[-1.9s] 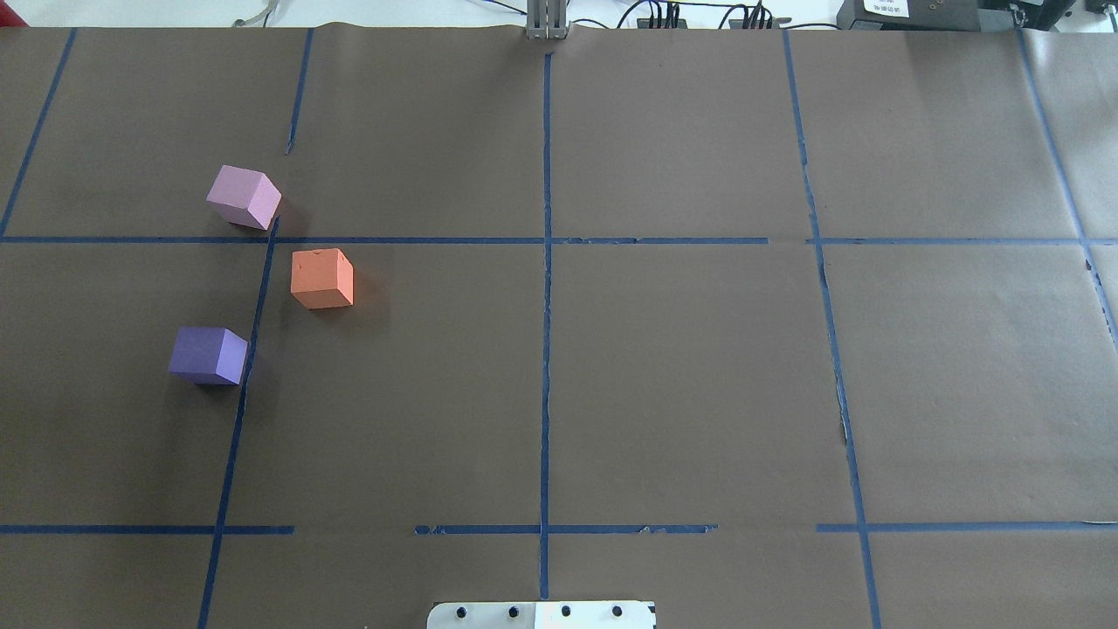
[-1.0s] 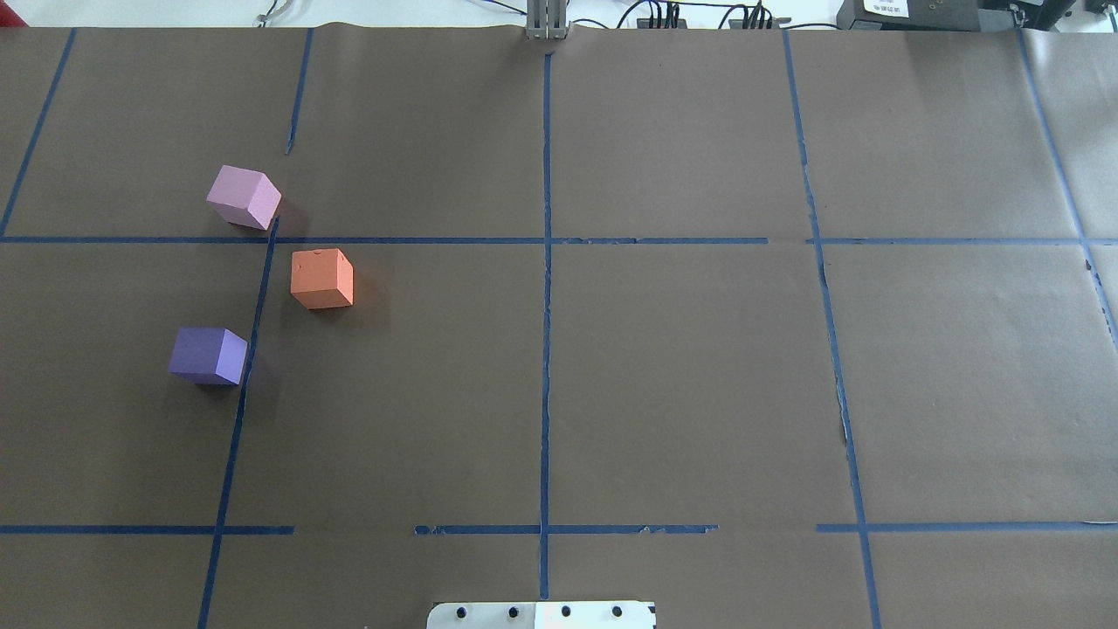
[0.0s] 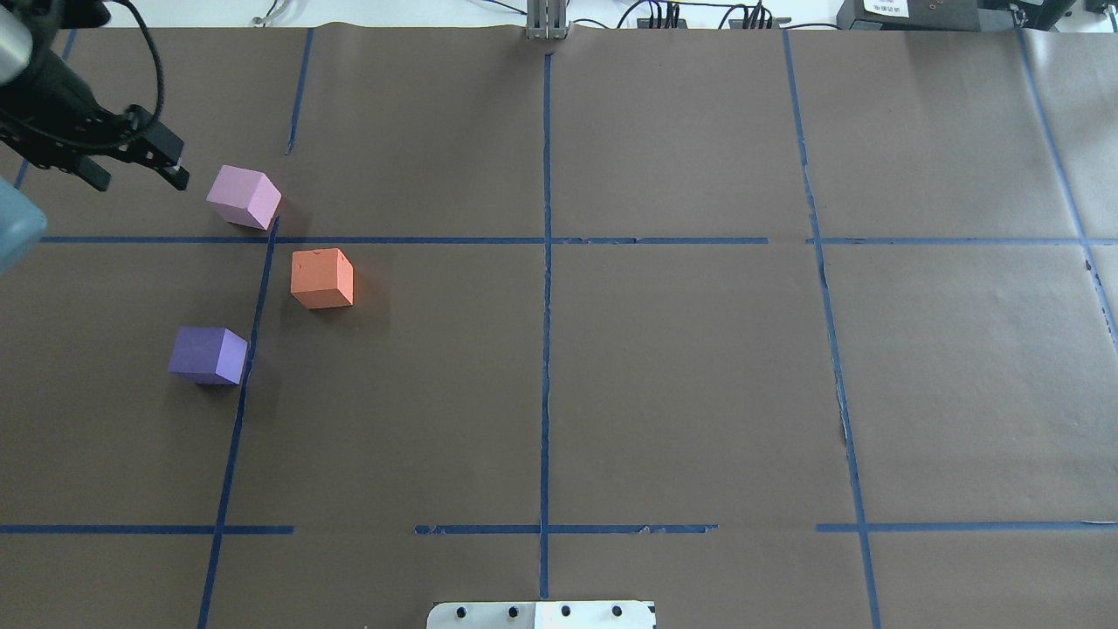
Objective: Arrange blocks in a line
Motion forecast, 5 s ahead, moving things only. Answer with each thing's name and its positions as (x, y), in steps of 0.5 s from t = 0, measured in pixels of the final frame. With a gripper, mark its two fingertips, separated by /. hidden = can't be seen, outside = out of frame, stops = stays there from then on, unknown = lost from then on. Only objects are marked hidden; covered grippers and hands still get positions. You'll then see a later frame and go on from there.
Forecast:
orange block: (321, 278) (321, 278) (321, 278) (321, 278) (321, 278) (321, 278) (321, 278) (319, 271) (279, 240) (215, 214) (167, 212)
robot's left gripper: (129, 194)/(200, 194) (242, 261)/(307, 260) (266, 280)/(329, 281) (278, 279)/(341, 279) (283, 276)/(345, 275) (287, 273)/(349, 270) (292, 275)/(353, 273) (303, 270)/(342, 269) (268, 232)/(307, 231) (184, 199)/(225, 203) (143, 208)/(182, 215)

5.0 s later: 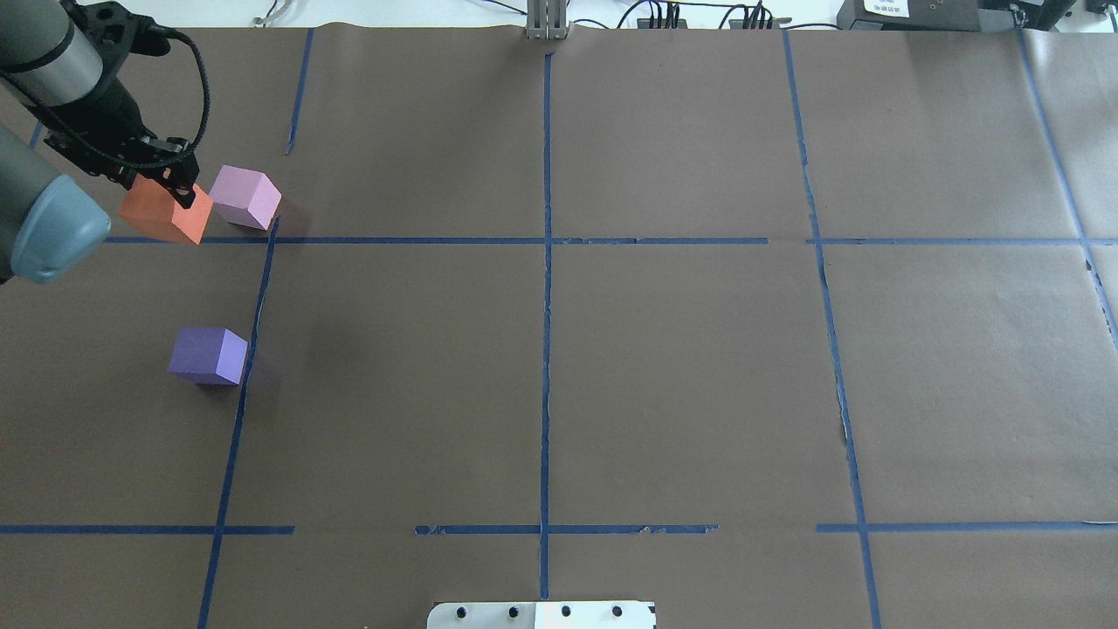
orange block: (166, 210) (178, 237) (208, 259) (211, 267) (210, 269) (215, 269) stops
robot's left gripper: (142, 206)/(181, 213) (165, 227)/(202, 231) (192, 250)/(228, 253) (196, 261)/(231, 264) (196, 263)/(230, 266) (200, 262)/(235, 264) (202, 263)/(237, 265) (190, 259)/(244, 263) (185, 251)/(245, 256) (124, 200)/(190, 205) outside/(6, 150)

